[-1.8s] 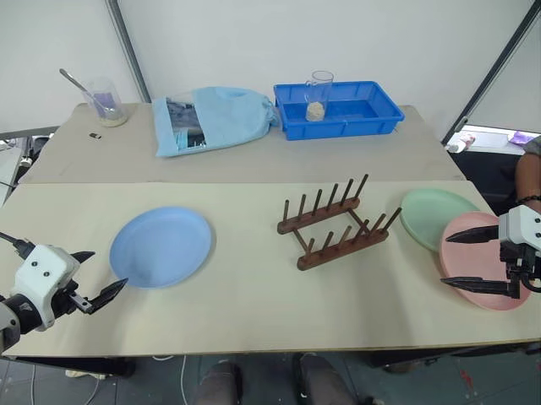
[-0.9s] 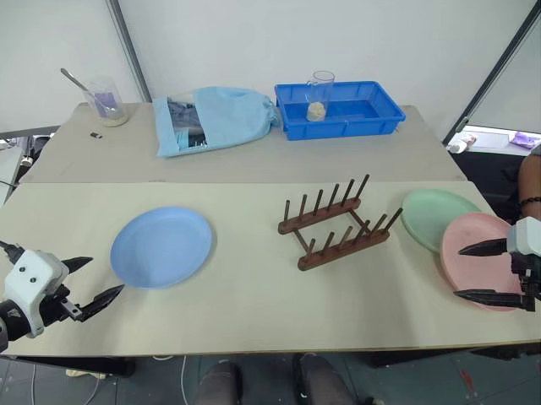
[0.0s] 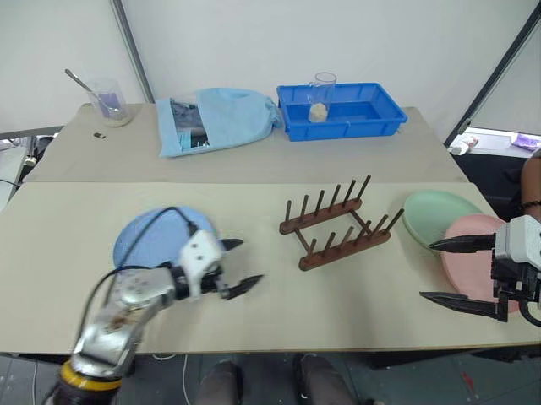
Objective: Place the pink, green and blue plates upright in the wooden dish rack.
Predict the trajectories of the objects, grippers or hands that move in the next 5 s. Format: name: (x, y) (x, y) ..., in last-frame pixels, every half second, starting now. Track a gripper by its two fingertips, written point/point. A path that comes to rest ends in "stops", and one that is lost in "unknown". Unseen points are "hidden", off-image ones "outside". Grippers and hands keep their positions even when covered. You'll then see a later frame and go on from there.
wooden dish rack: (338, 226) (338, 226) (334, 224) (350, 236) (356, 240) (354, 235) (352, 224) (353, 218) stops
pink plate: (488, 261) (488, 261) (488, 261) (488, 261) (488, 261) (488, 261) (488, 261) (488, 261) (488, 261) (494, 261) (507, 243)
left gripper: (244, 241)/(265, 274) (299, 246)/(320, 275) (305, 252)/(314, 264) (311, 252)/(316, 271) (312, 267)/(314, 282) (311, 270)/(313, 277) (311, 247)/(315, 252) (298, 241)/(303, 262) (297, 245)/(296, 288) (308, 246)/(303, 294) (310, 242)/(307, 290)
right gripper: (428, 246)/(419, 293) (426, 263)/(413, 310) (428, 271)/(413, 317) (427, 290)/(413, 335) (414, 289)/(403, 323) (396, 270)/(388, 286) (386, 251)/(380, 256) (407, 241)/(393, 254) (437, 260)/(427, 275) (445, 267)/(436, 279) (462, 257)/(448, 269)

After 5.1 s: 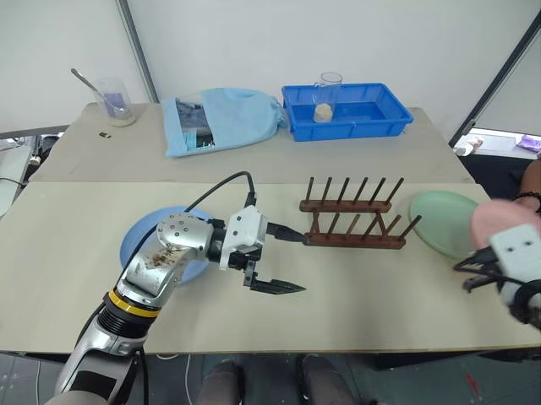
pink plate: (511, 237) (461, 132) (436, 156) (429, 172) (420, 190) (417, 192) stops
green plate: (453, 225) (462, 228) (462, 228) (462, 228) (462, 228) (462, 226) (463, 224) (463, 221) (519, 75) (420, 78) (383, 144)
left gripper: (309, 240)/(307, 289) (310, 213)/(311, 262) (310, 211)/(308, 262) (309, 207)/(306, 260) (309, 206)/(305, 261) (312, 216)/(308, 272) (317, 230)/(311, 287) (323, 245)/(314, 302) (303, 219)/(304, 273) (285, 210)/(290, 260) (285, 215)/(289, 264)
right gripper: (467, 256)/(453, 267) (457, 132)/(454, 135) (450, 139)/(446, 142) (448, 148)/(445, 150) (445, 142)/(448, 156) (465, 152)/(460, 174) (453, 194)/(447, 208) (441, 236)/(434, 242) (497, 113)/(491, 117) (425, 92)/(420, 96) (394, 139)/(390, 142)

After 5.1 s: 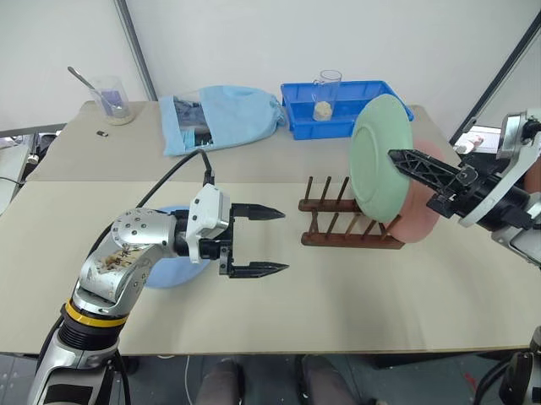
green plate: (381, 158) (377, 171) (375, 187) stops
blue plate: (166, 246) (166, 246) (166, 246) (167, 245) (174, 240) (192, 214) (228, 152) (225, 153) (232, 159) (253, 115) (289, 107)
left gripper: (286, 216)/(289, 266) (287, 218)/(291, 267) (261, 209)/(272, 252) (156, 193)/(186, 210) (136, 244)/(141, 252) (154, 223)/(167, 230) (190, 162)/(204, 165) (188, 160)/(201, 165) (166, 144)/(170, 152) (186, 159)/(199, 184) (227, 186)/(239, 224)
right gripper: (391, 150)/(388, 153) (384, 157)/(380, 159) (387, 131)/(380, 143) (352, 152)/(335, 194) (304, 180)/(301, 227) (284, 183)/(285, 233) (236, 172)/(240, 217) (239, 187)/(239, 194) (243, 190)/(244, 196) (258, 138)/(256, 142) (291, 122)/(287, 126)

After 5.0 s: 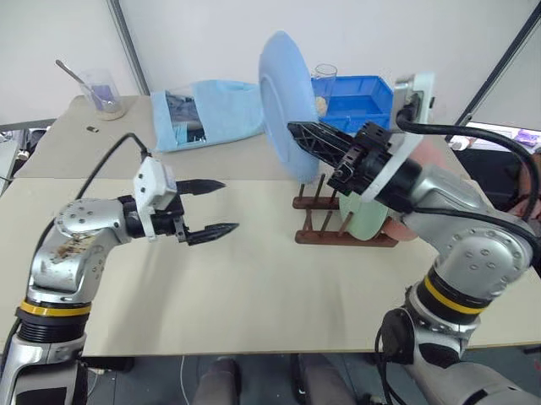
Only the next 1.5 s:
blue plate: (289, 107) (320, 156) (324, 172) (326, 183)
left gripper: (227, 186)/(239, 224) (243, 195)/(250, 239) (247, 192)/(254, 236) (229, 198)/(242, 239)
right gripper: (291, 122)/(287, 126) (318, 156)/(314, 159) (323, 157)/(320, 159) (362, 137)/(334, 155)

